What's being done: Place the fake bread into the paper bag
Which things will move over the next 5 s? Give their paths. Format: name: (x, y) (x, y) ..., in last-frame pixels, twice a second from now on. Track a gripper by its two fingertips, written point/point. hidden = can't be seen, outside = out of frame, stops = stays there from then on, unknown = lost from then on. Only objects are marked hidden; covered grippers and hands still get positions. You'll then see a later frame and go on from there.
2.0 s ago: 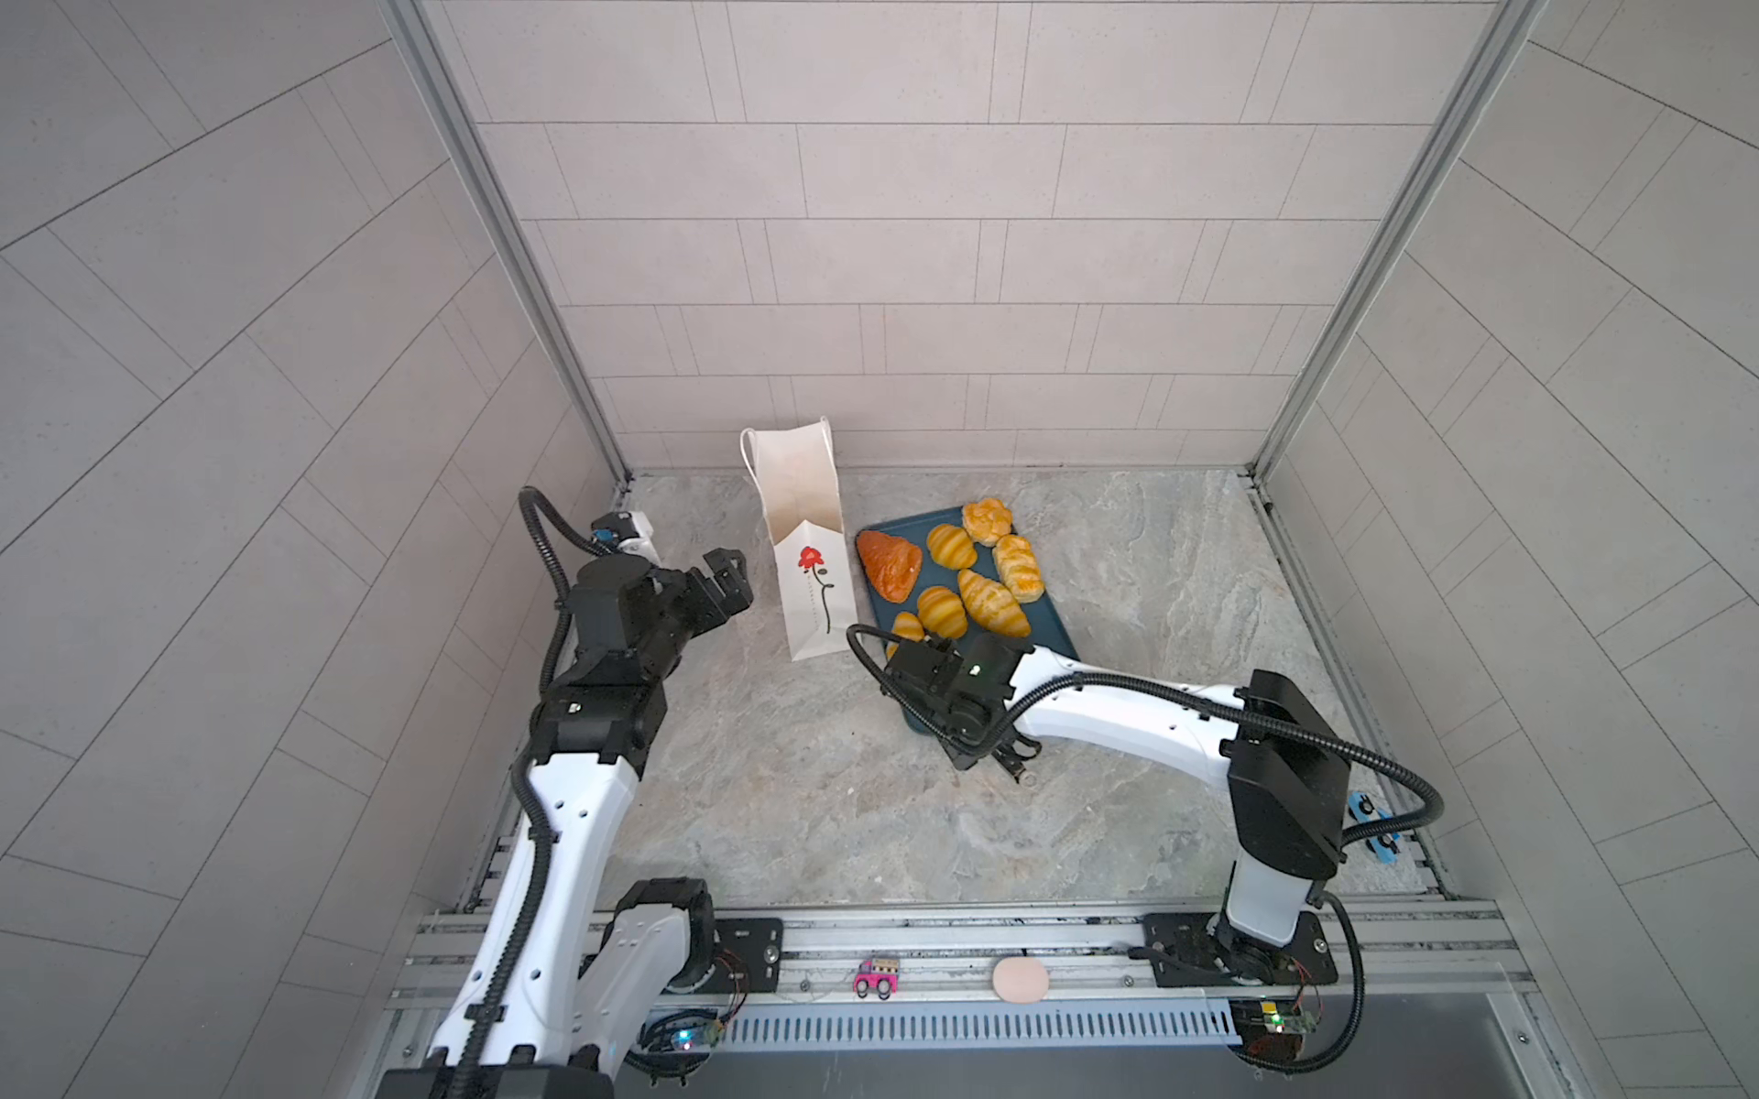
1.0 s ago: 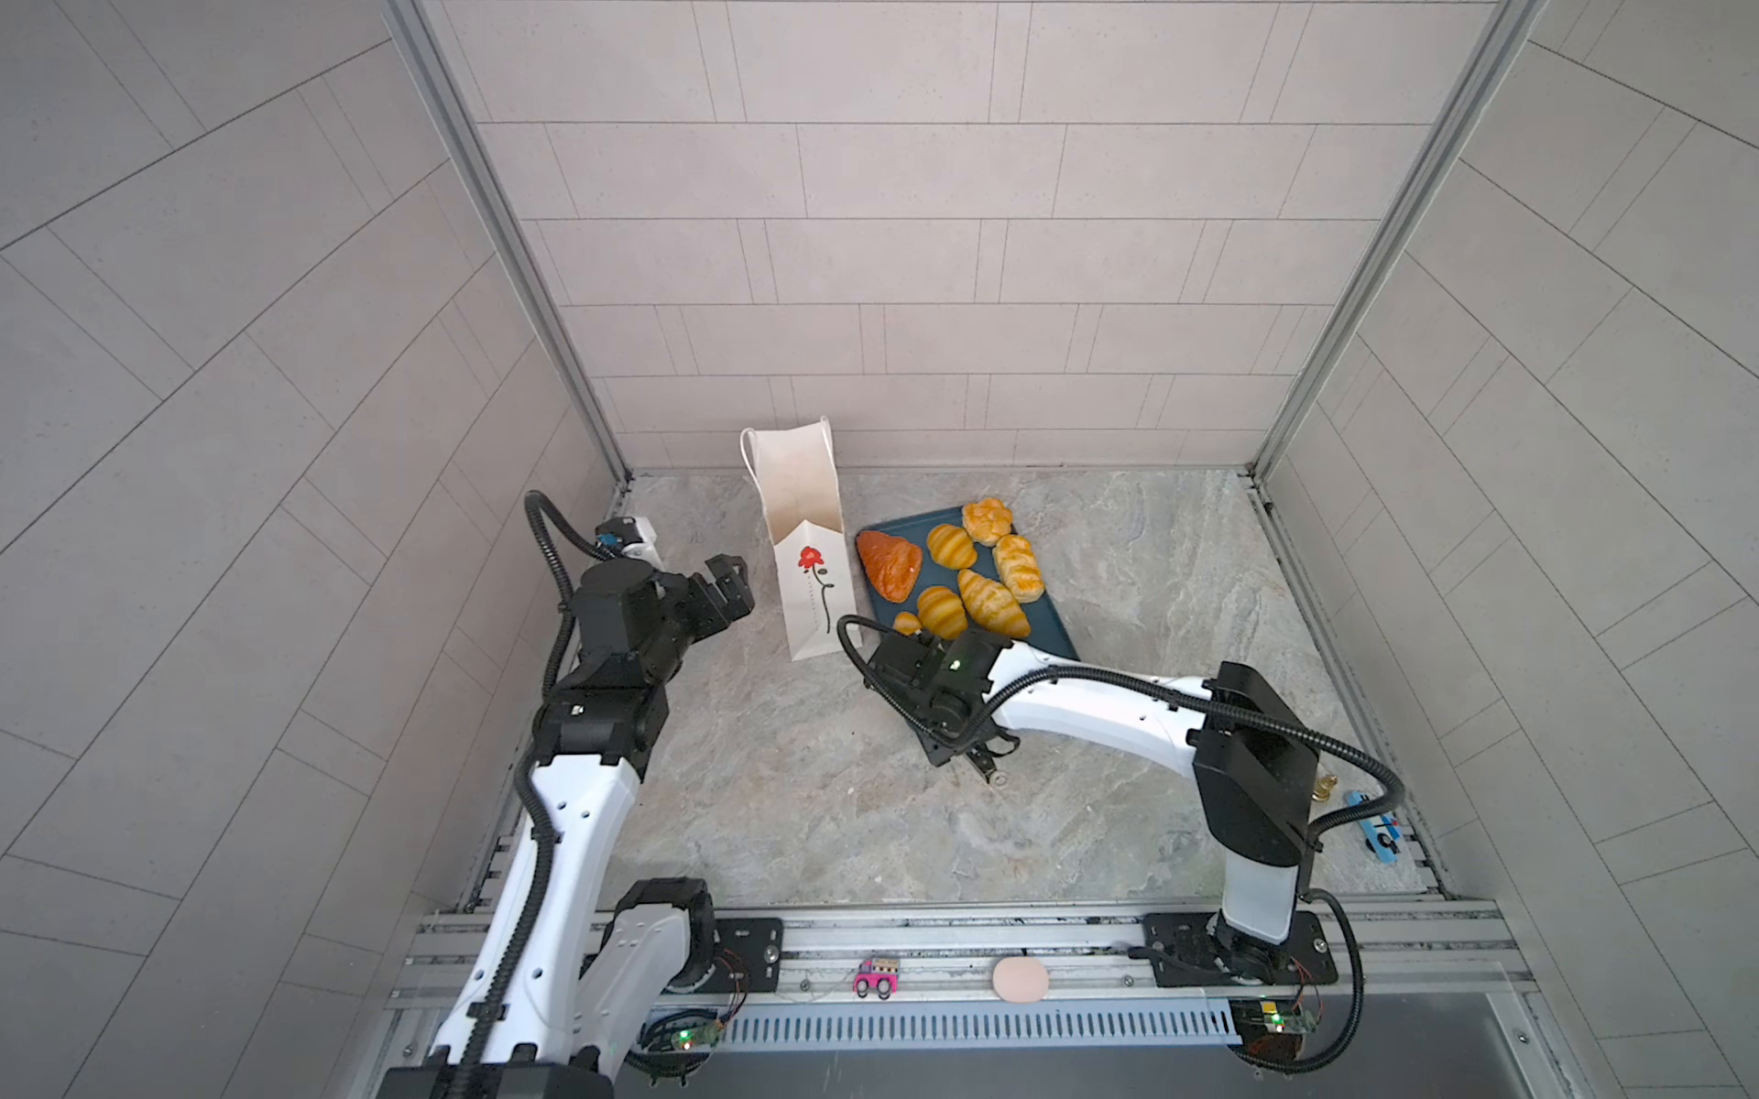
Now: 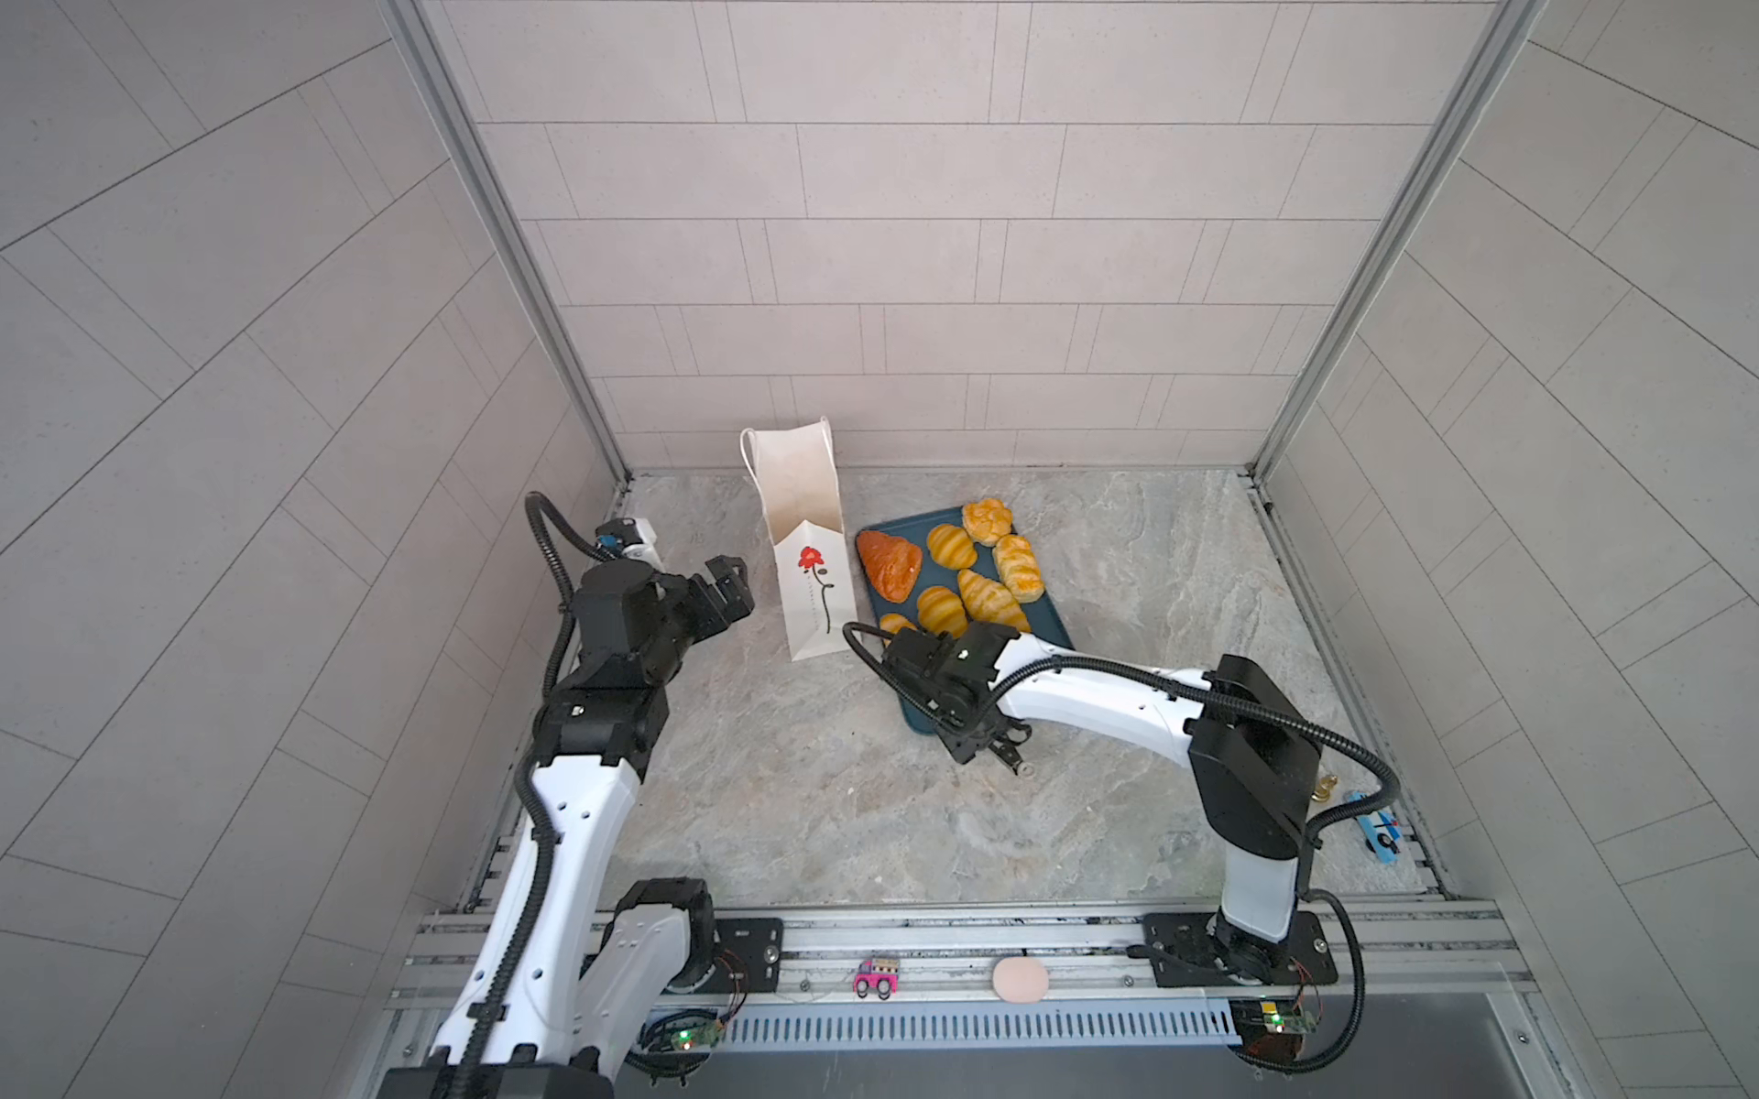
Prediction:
white-tipped metal tongs: (951, 706) (949, 692) (950, 692) (956, 693) (967, 696) (978, 687) (970, 666) (960, 642) (925, 608) (875, 567) (855, 540)
striped oblong bread roll: (904, 643) (904, 643) (904, 643) (905, 643) (911, 643) (918, 627) (902, 597) (883, 562) (836, 517) (793, 474) (792, 469)
right gripper: (951, 736)/(984, 714) (949, 720)/(977, 701) (953, 717)/(976, 700) (959, 718)/(981, 702) (973, 721)/(995, 705) (986, 715)/(1008, 698) (981, 697)/(1003, 680) (974, 676)/(996, 660) (941, 644)/(963, 628) (889, 601)/(911, 585) (864, 573)/(889, 554)

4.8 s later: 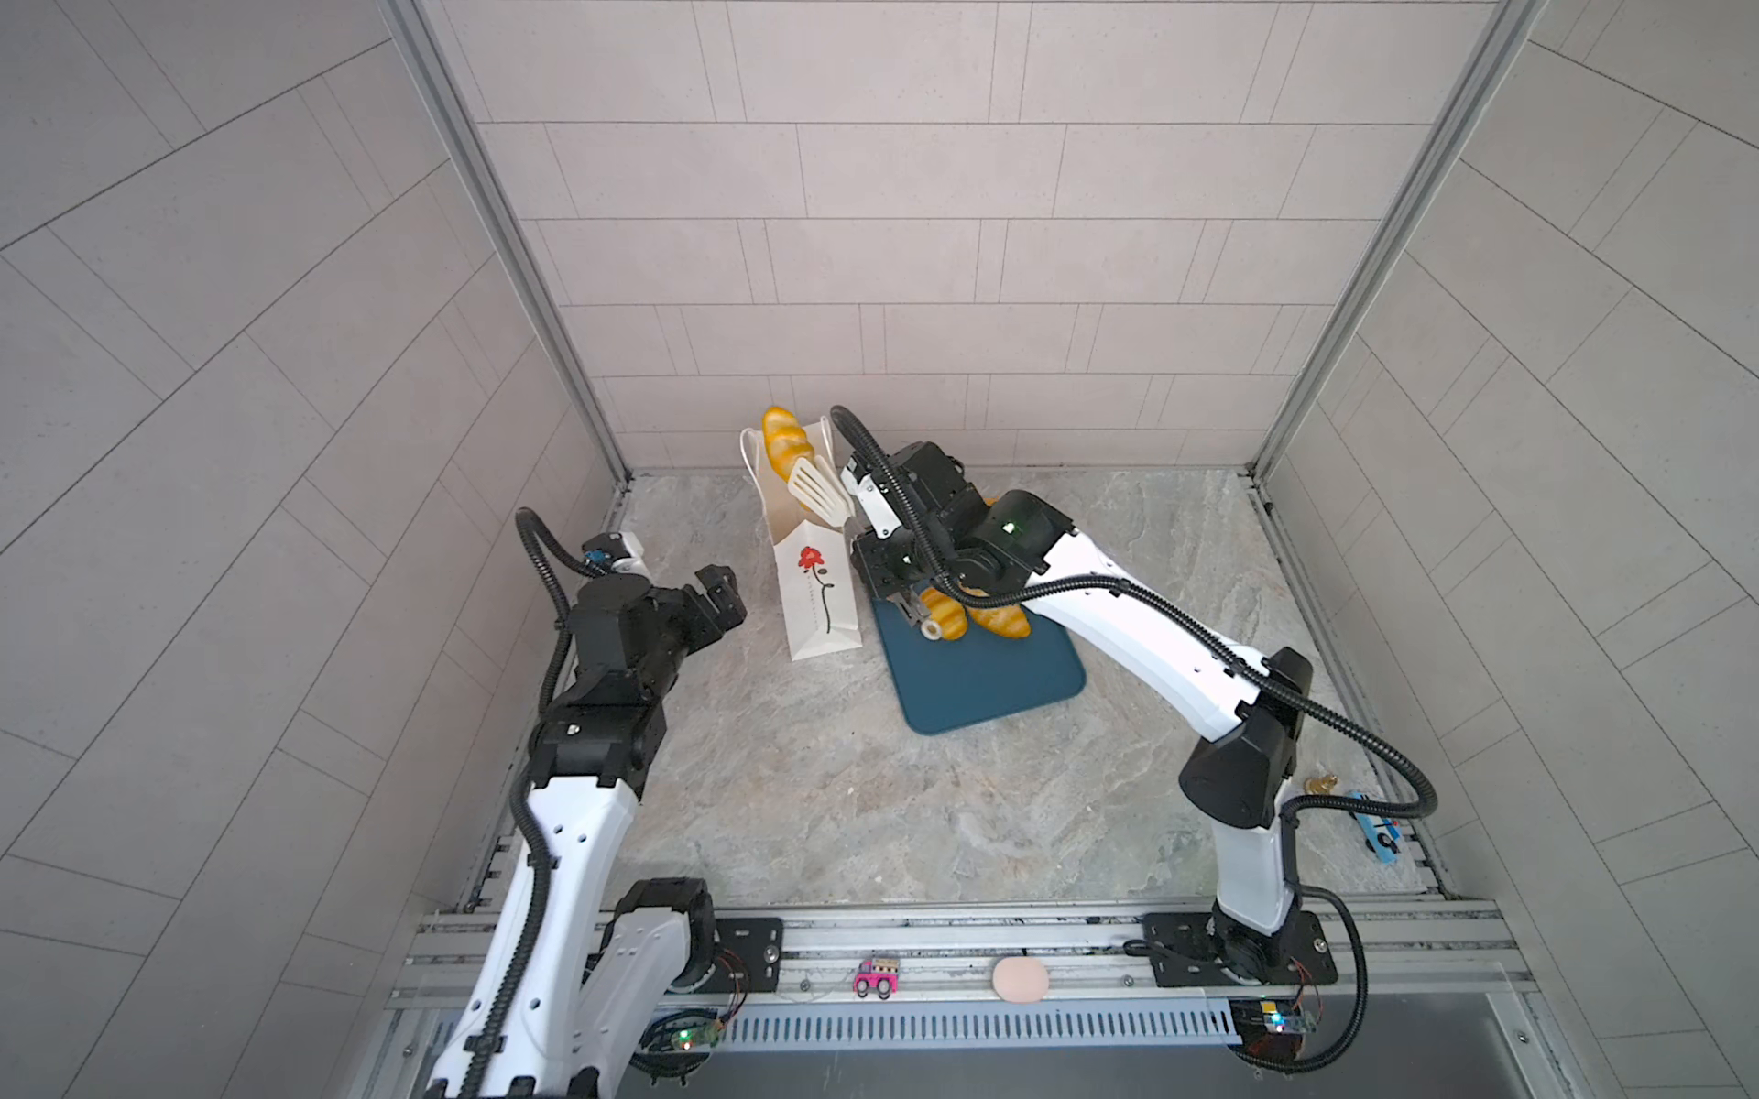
white-tipped metal tongs: (855, 539) (855, 542) (855, 543) (905, 558) (1015, 605) (1074, 646) (1068, 653) (1051, 647) stops
striped oblong bread roll: (792, 448) (792, 502) (792, 530) hidden hidden hidden hidden hidden hidden hidden hidden
right gripper: (866, 571)/(888, 555) (862, 575)/(891, 553) (862, 576)/(895, 551) (913, 592)/(946, 565) (1022, 638)/(1054, 609) (1078, 673)/(1106, 647) (1071, 678)/(1098, 653) (1055, 671)/(1080, 648) stops

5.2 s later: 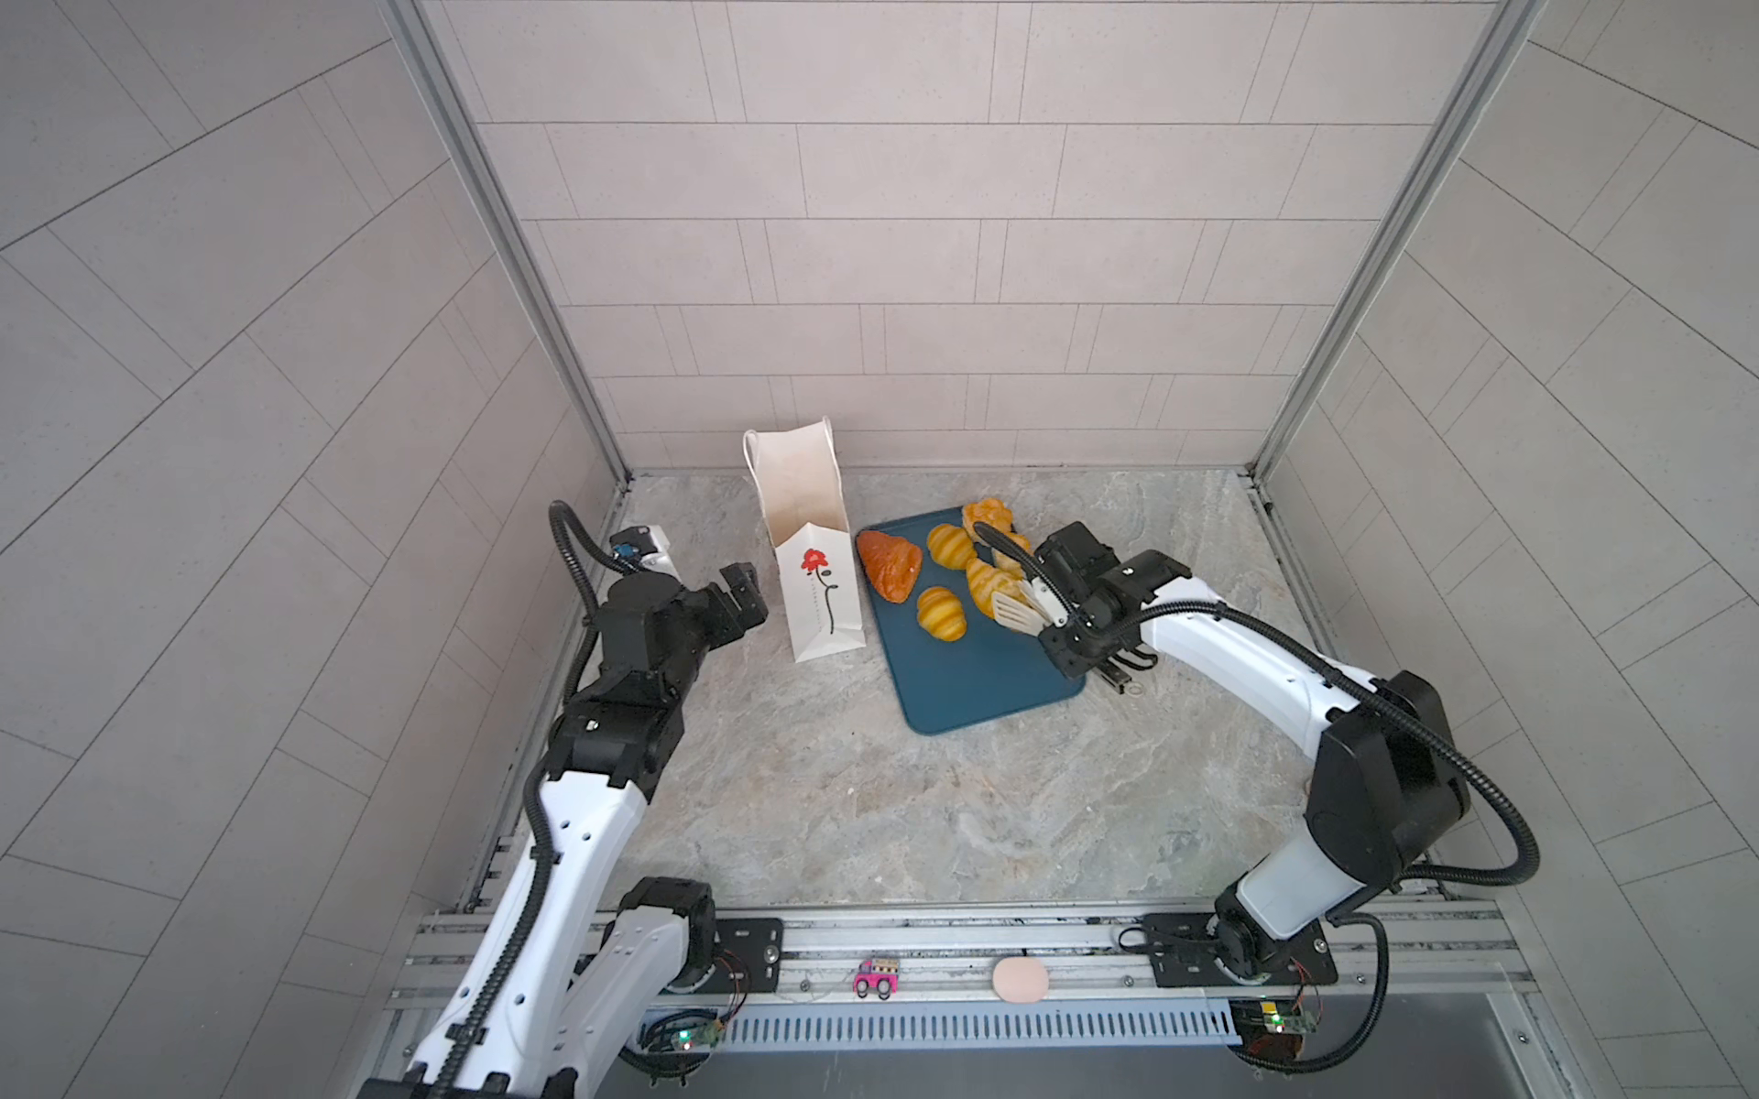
white-tipped metal tongs: (1053, 637) (1036, 604) (982, 551) (923, 506) (861, 512) (848, 510) (851, 522) (854, 525) (877, 529) (904, 534) (932, 539)
yellow croissant: (998, 593) (970, 544) (913, 481) (842, 420) (781, 425) (777, 431) (789, 450) (792, 456) hidden hidden hidden
right gripper: (1061, 659)/(1080, 640) (1047, 629)/(1066, 613) (997, 586)/(1019, 567) (944, 549)/(966, 530) (877, 547)/(899, 528) (864, 545)/(886, 527) (865, 556)/(887, 539) (861, 558)/(890, 535) (882, 563)/(913, 537) (910, 570)/(942, 542) (937, 577)/(970, 547)

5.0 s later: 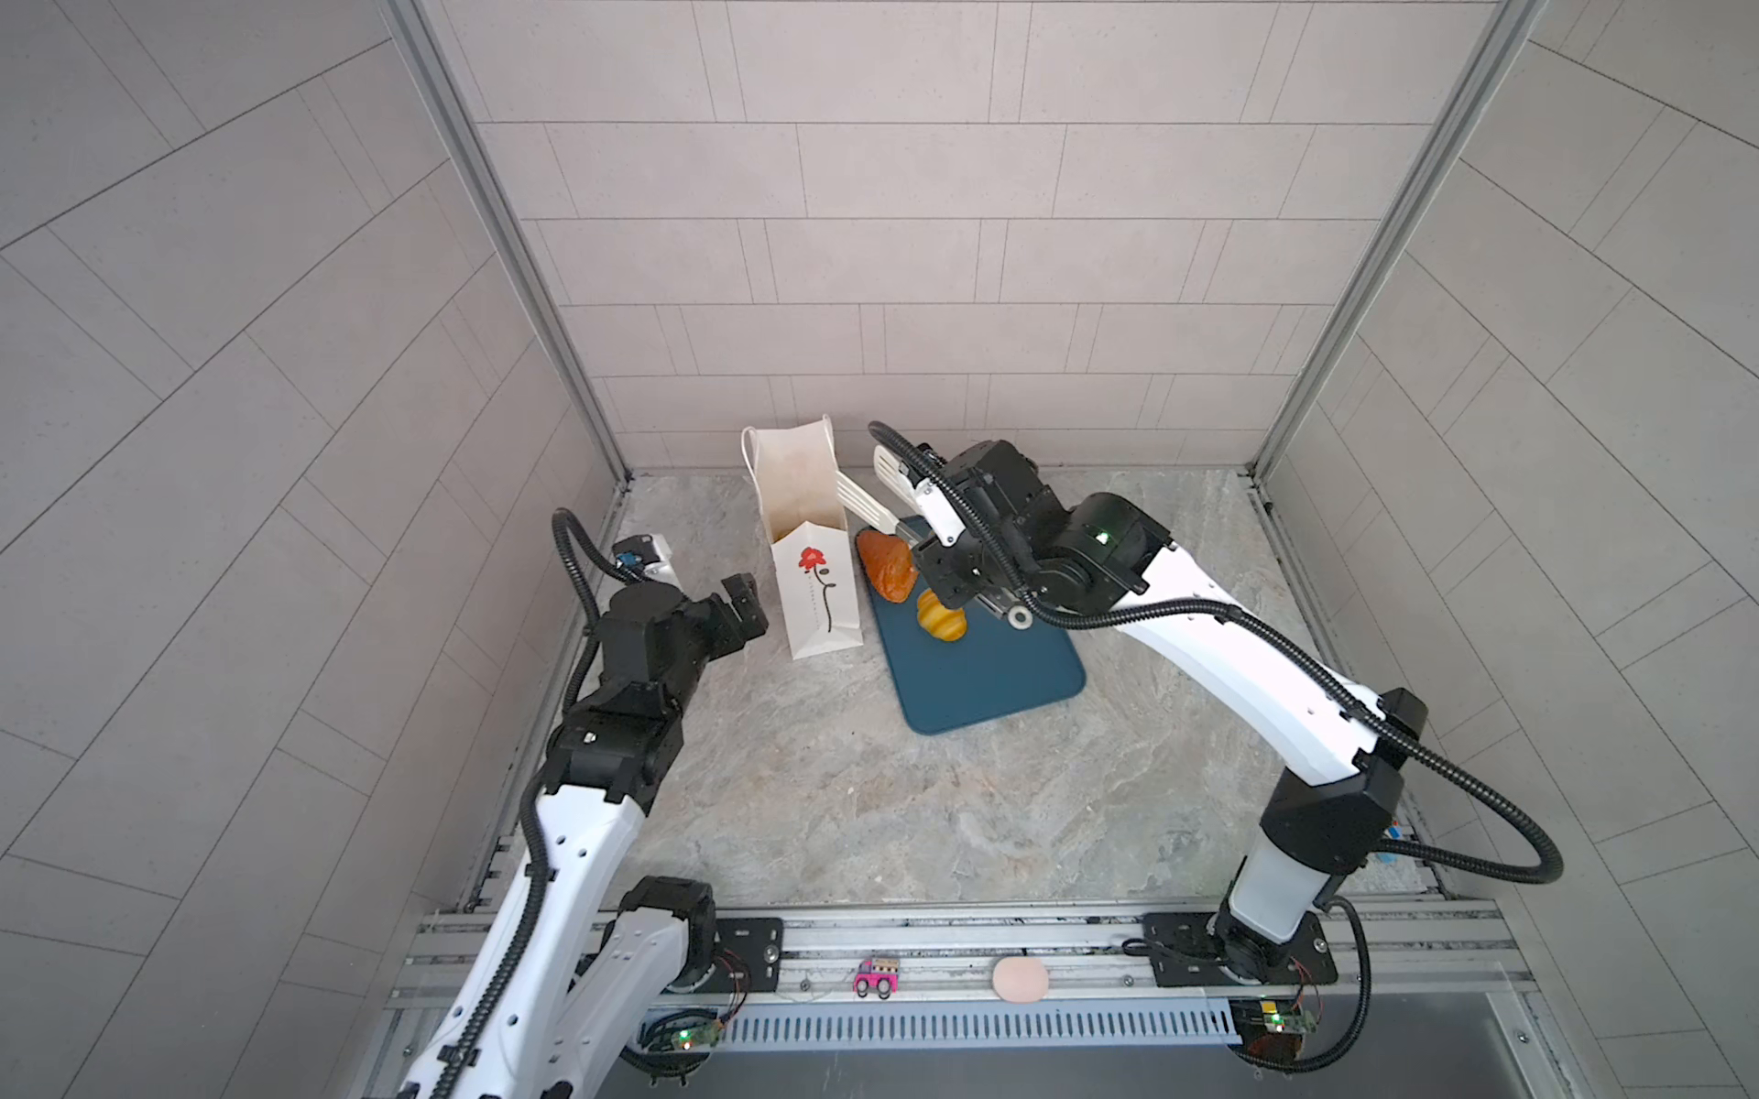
white-tipped metal tongs: (932, 539) (989, 586) (1003, 632) (993, 654) (986, 653) (980, 647) (975, 640) (976, 641) (985, 635) (991, 612) (967, 580)
round striped bun: (940, 613) (940, 613) (940, 613) (940, 613) (940, 612) (940, 609) (940, 604) (945, 603) (951, 597) (949, 557) (913, 517)
right gripper: (937, 577)/(970, 547) (992, 622)/(1025, 594) (1004, 663)/(1036, 637) (993, 681)/(1023, 656) (986, 678)/(1016, 653) (981, 671)/(1010, 647) (979, 661)/(1003, 642) (983, 662)/(1004, 645) (994, 658)/(1013, 642) (1002, 639)/(1021, 622) (981, 610)/(1003, 593)

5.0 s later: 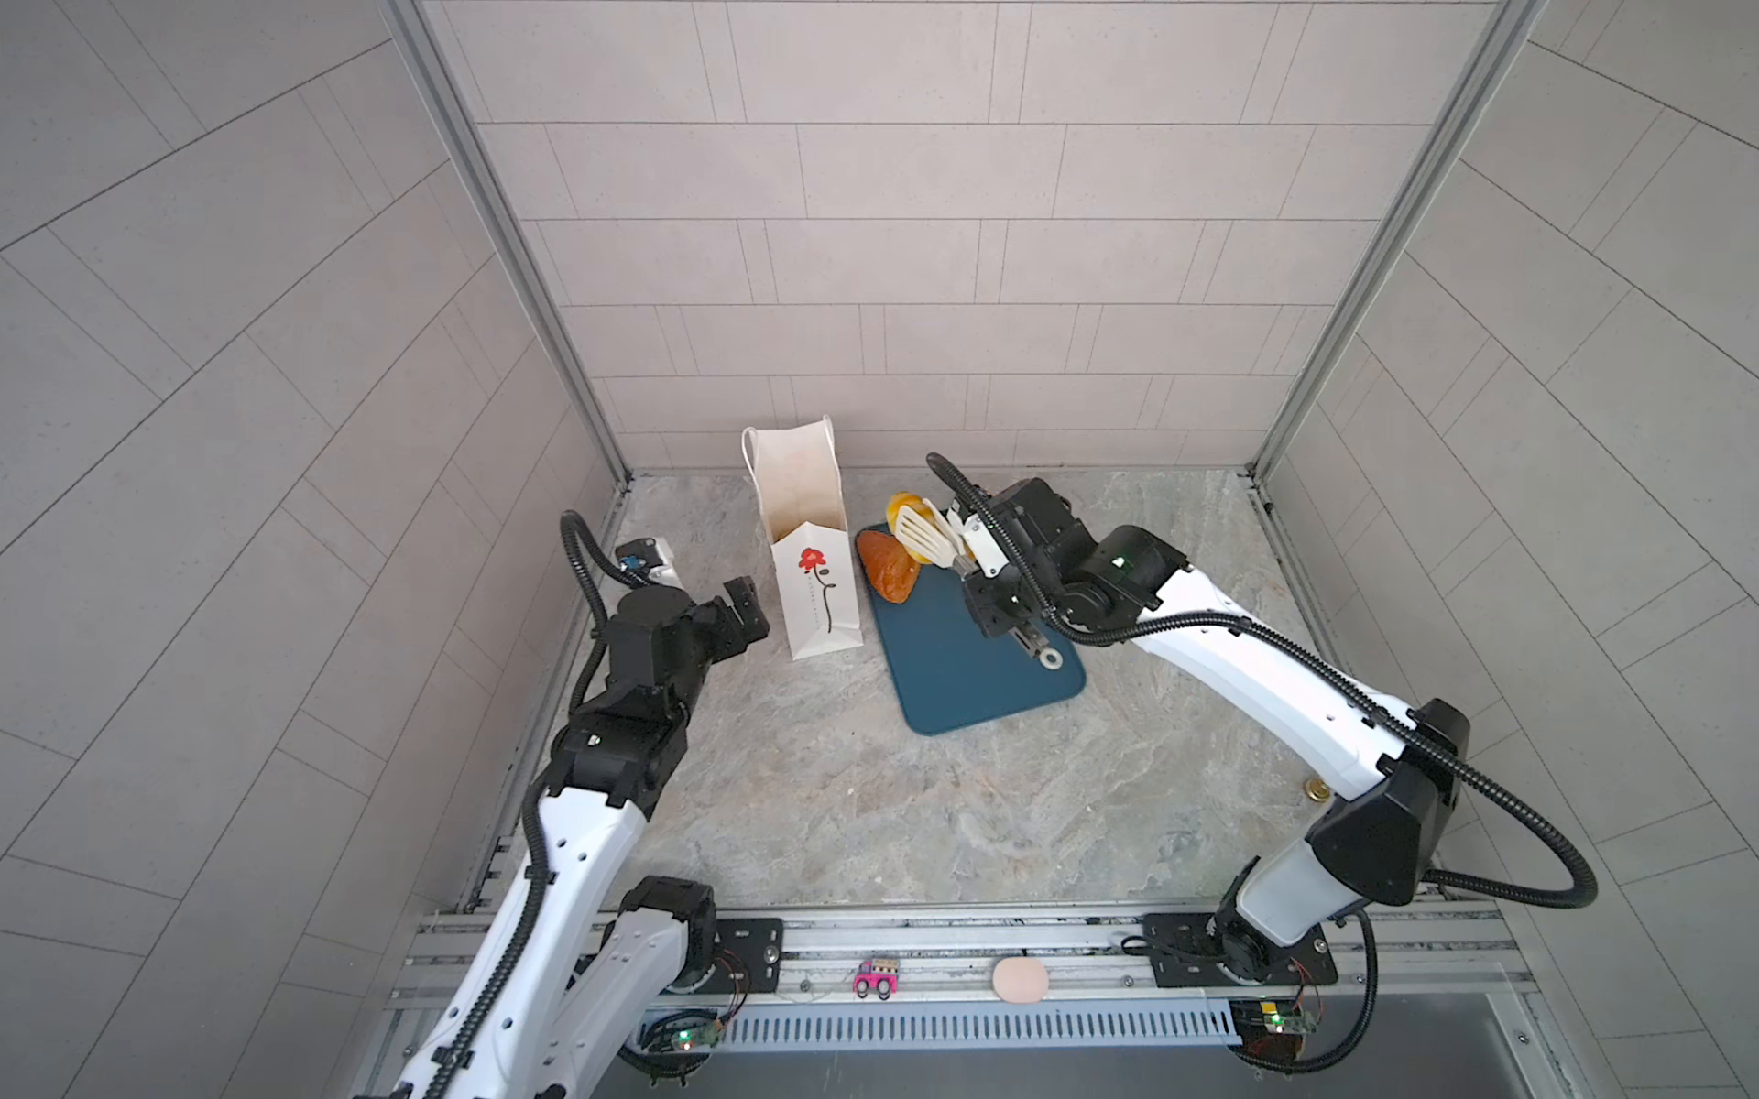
white-tipped metal tongs: (967, 580) (932, 533) (871, 508) (846, 514) (851, 516) (852, 526) (906, 537) (996, 547) (1033, 572) (1057, 601) (1056, 614)
round striped bun: (913, 517) (863, 459) (794, 429) (777, 451) (796, 460) hidden hidden hidden hidden hidden hidden
right gripper: (981, 610)/(1003, 593) (951, 569)/(973, 549) (893, 547)/(915, 528) (860, 547)/(884, 527) (860, 549)/(889, 525) (860, 557)/(892, 530) (912, 569)/(946, 542) (997, 582)/(1035, 557) (1032, 604)/(1069, 581) (1055, 628)/(1089, 608) (1055, 639)/(1087, 620)

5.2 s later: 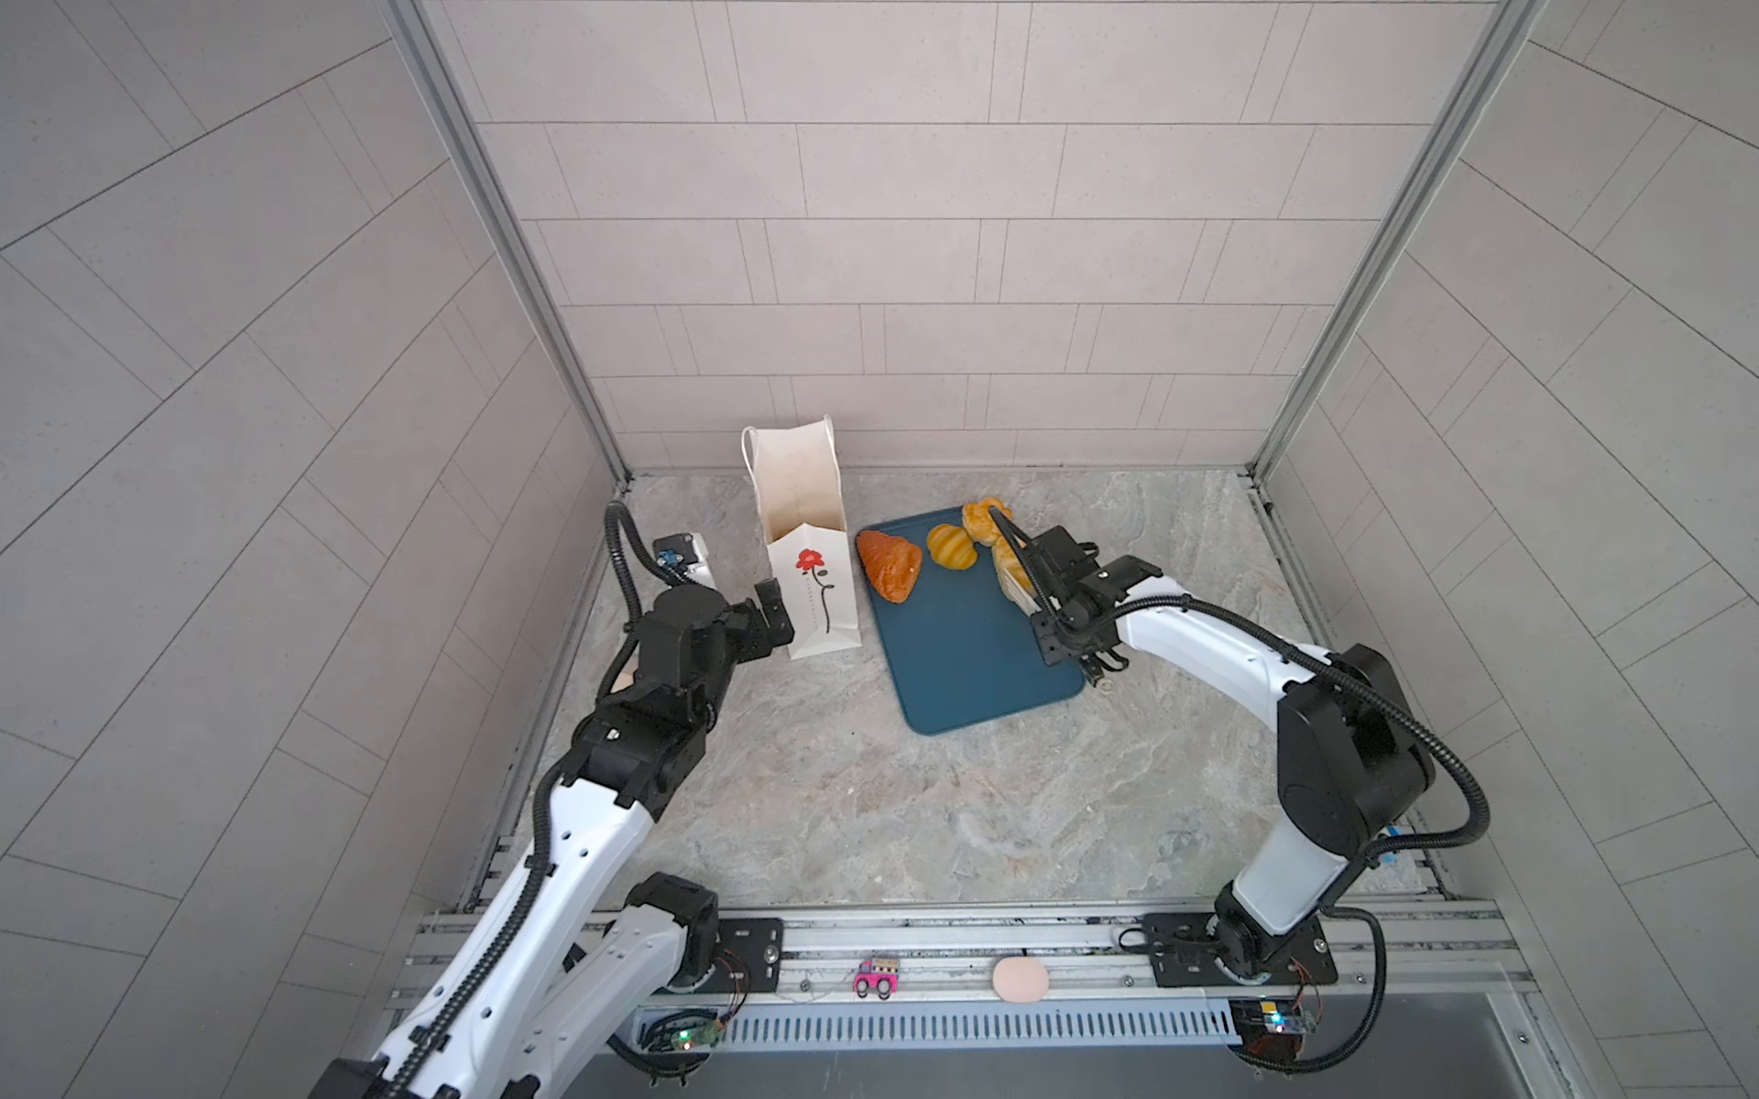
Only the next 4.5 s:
white-tipped metal tongs: (1050, 615) (1036, 607) (1035, 607) (1034, 607) (1034, 607) (1039, 605) (1036, 595) (1017, 570) (953, 518) (871, 515)
pale twisted bread: (1017, 569) (1017, 566) (1015, 564) (1013, 562) (1011, 560) (1010, 554) (1001, 536) (967, 502) (880, 421) (790, 416)
right gripper: (1050, 640)/(1080, 621) (1033, 632)/(1064, 613) (1034, 631)/(1062, 614) (1035, 630)/(1060, 615) (1037, 629)/(1059, 615) (1042, 628)/(1064, 614) (1042, 620)/(1064, 607) (1024, 600)/(1046, 585) (970, 557)/(992, 540) (890, 553)/(912, 537)

